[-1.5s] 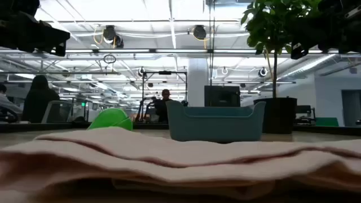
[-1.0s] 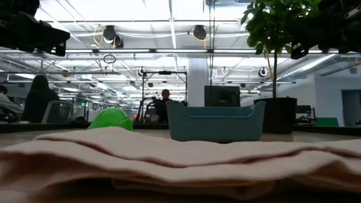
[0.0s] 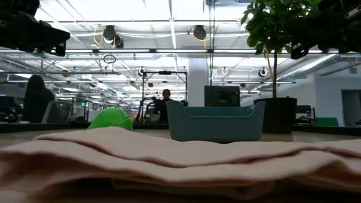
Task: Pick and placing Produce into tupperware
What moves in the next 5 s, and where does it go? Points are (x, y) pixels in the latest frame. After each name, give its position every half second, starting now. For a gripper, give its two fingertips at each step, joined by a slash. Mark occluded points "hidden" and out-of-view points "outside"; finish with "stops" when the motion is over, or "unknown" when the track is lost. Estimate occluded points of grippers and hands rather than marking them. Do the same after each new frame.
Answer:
robot's left gripper: (67, 37)/(67, 37) (67, 37)/(67, 37) (67, 37)/(67, 37) (67, 36)/(67, 36) (69, 13)/(69, 13) (76, 18)/(75, 18) (79, 30)/(79, 30) (80, 31)/(79, 31) (79, 35)/(79, 35) (78, 41)/(78, 41) (77, 43)/(77, 43)
robot's right gripper: (284, 35)/(284, 35) (284, 35)/(284, 35) (284, 35)/(284, 35) (284, 35)/(284, 35) (284, 34)/(284, 34) (284, 33)/(284, 33) (281, 39)/(281, 39) (262, 41)/(262, 41) (235, 39)/(235, 39) (215, 41)/(215, 41) (201, 49)/(201, 49)

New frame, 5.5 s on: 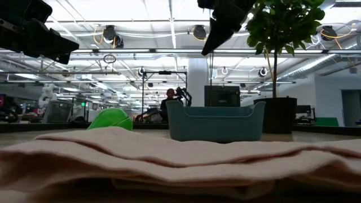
robot's left gripper: (76, 48)/(76, 48) (76, 49)/(76, 49) (75, 52)/(75, 52) (75, 52)/(75, 52) (75, 52)/(75, 52) (74, 55)/(74, 55) (74, 55)/(74, 55) (73, 58)/(73, 58) stops
robot's right gripper: (203, 55)/(203, 55) (204, 87)/(204, 87) (202, 87)/(202, 87) (213, 92)/(213, 92) (219, 108)/(219, 108) (218, 108)/(222, 108) (220, 109)/(229, 109) (218, 109)/(227, 110) (224, 121)/(233, 121) (224, 129)/(234, 128) (222, 128)/(228, 128)

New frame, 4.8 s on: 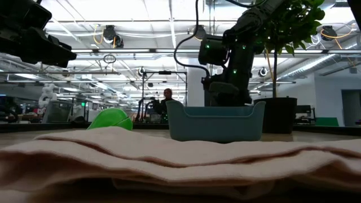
light green toy vegetable: hidden hidden hidden (211, 105) (207, 99) (196, 83) (187, 56) (182, 39) (182, 37) (183, 38) (183, 45)
robot's right gripper: (222, 128)/(230, 128) (221, 127)/(226, 127) (216, 121)/(220, 122) (209, 111)/(214, 112) (203, 103)/(208, 104) (191, 84)/(195, 86) (181, 53)/(183, 61) (175, 31)/(174, 44) (179, 34)/(178, 47) (182, 36)/(177, 47) (188, 51)/(174, 51)

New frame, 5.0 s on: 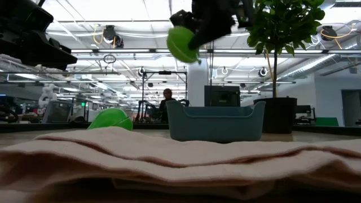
light green toy vegetable: (183, 45) (186, 59) (189, 74) (193, 84) (190, 89) (186, 90) (187, 92) (191, 96) (193, 100) (195, 107) (196, 112)
robot's right gripper: (188, 51)/(174, 51) (189, 81)/(174, 73) (195, 89)/(179, 80) (196, 88)/(180, 81) (195, 99)/(180, 89) (191, 102)/(178, 91) (196, 102)/(185, 93) (200, 105)/(188, 97) (194, 105)/(185, 99) (197, 119)/(187, 111) (199, 123)/(189, 114)

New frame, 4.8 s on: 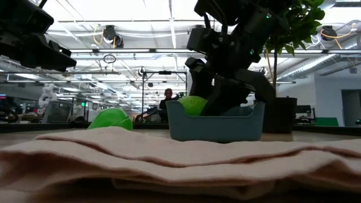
light green toy vegetable: (196, 112) (196, 113) (196, 115) (196, 115) (196, 116) (196, 116) (196, 118) (194, 120) stops
robot's right gripper: (199, 122)/(188, 113) (199, 123)/(189, 115) (199, 123)/(189, 116) (199, 124)/(189, 118) (201, 125)/(191, 119) (201, 125)/(191, 119) (203, 125)/(190, 119) (197, 116)/(185, 111) (194, 106)/(184, 101) (187, 101)/(187, 101) (192, 62)/(192, 62)

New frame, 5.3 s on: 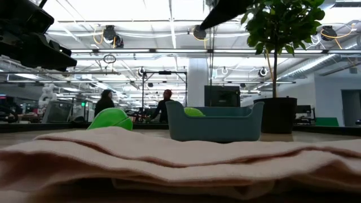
robot's right gripper: (201, 28)/(201, 28) outside outside outside outside (285, 10)/(285, 10) (293, 20)/(293, 20) (303, 16)/(303, 16) (288, 37)/(288, 37) (287, 27)/(287, 27) (287, 30)/(287, 30)

